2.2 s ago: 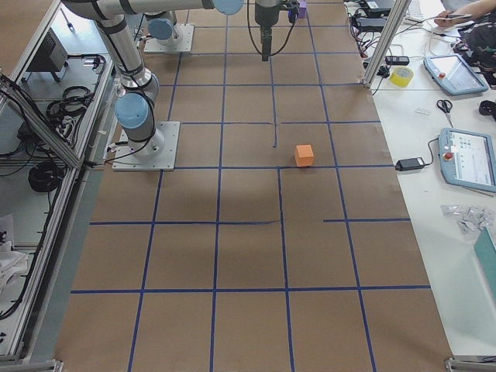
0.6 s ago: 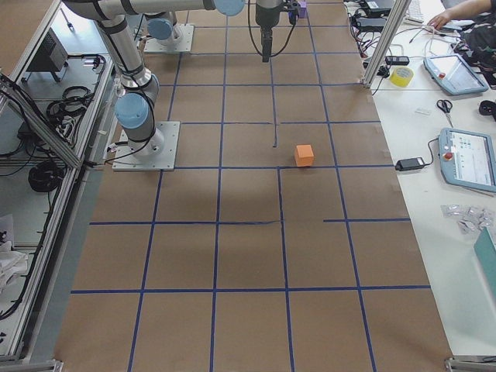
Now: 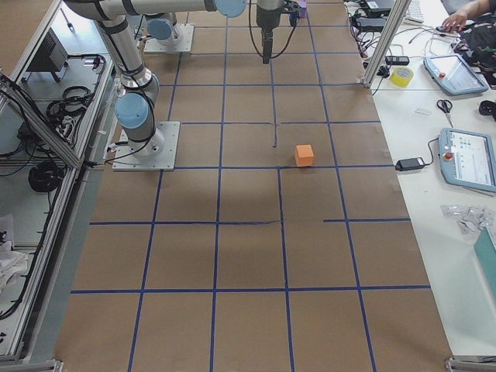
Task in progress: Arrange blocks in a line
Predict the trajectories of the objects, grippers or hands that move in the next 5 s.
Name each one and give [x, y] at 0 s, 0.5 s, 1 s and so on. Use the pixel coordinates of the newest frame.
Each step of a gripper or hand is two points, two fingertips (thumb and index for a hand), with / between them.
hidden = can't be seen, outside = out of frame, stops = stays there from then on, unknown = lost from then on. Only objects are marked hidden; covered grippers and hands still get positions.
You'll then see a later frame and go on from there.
orange block: [304, 156] [304, 156] [304, 156] [304, 156] [304, 156] [304, 156] [304, 156] [304, 156] [305, 146] [307, 127] [308, 109]
human hand: [445, 26]/[443, 30] [445, 23]/[442, 27] [444, 19]/[442, 23] [446, 18]/[443, 22] [448, 19]/[445, 24] [449, 17]/[446, 22] [449, 12]/[446, 17] [448, 9]/[446, 14] [446, 9]/[445, 14] stops
robot's right gripper: [265, 48]/[266, 64] [267, 52]/[267, 68] [274, 70]/[278, 87] [294, 95]/[300, 111] [301, 122]/[306, 138] [303, 136]/[308, 152] [303, 142]/[308, 158] [301, 146]/[307, 161] [301, 150]/[306, 164] [309, 145]/[313, 155] [306, 106]/[308, 115]

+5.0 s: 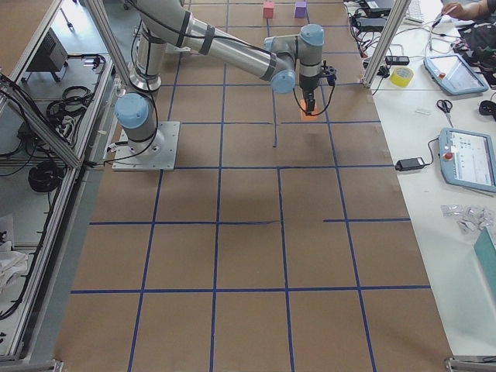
orange block: [308, 110] [302, 92] [295, 74] [291, 75] [286, 75] stops
robot's left gripper: outside outside outside outside outside outside outside outside outside outside/[278, 3] [287, 21]/[286, 30]
robot's right gripper: [307, 108]/[309, 117] [299, 80]/[299, 88] [293, 71]/[293, 79] [287, 71]/[287, 79] [284, 72]/[284, 80] [284, 68]/[283, 80] [287, 56]/[286, 69] [289, 47]/[288, 62] [285, 48]/[284, 62] [276, 51]/[278, 66] [269, 56]/[272, 71]

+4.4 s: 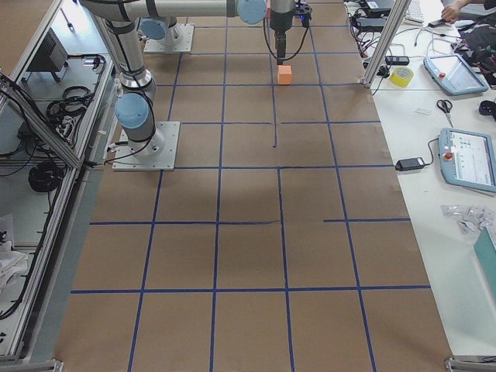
robot's left gripper: outside [286, 17]/[286, 26] [291, 40]/[291, 50] [292, 57]/[292, 67] [289, 67]/[290, 77] [292, 63]/[294, 72] [290, 66]/[292, 75] [286, 72]/[287, 79] [292, 54]/[292, 60] [293, 13]/[293, 18] outside
robot's right gripper: [278, 51]/[279, 65] [269, 55]/[272, 70] [269, 57]/[271, 72] [268, 51]/[270, 66] [267, 50]/[270, 65] [266, 51]/[269, 66] stops

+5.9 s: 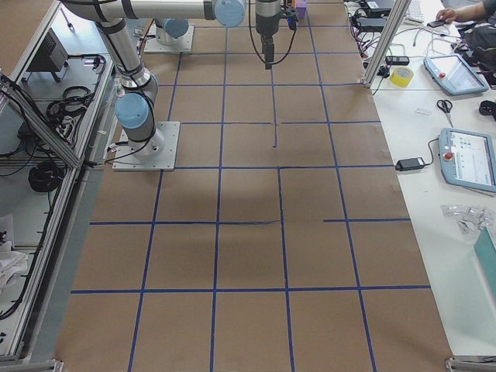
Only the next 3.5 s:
robot's left gripper: [294, 3]/[294, 8] [291, 8]/[292, 12] [289, 9]/[289, 13] [287, 11]/[287, 15] [286, 4]/[285, 11] outside outside outside

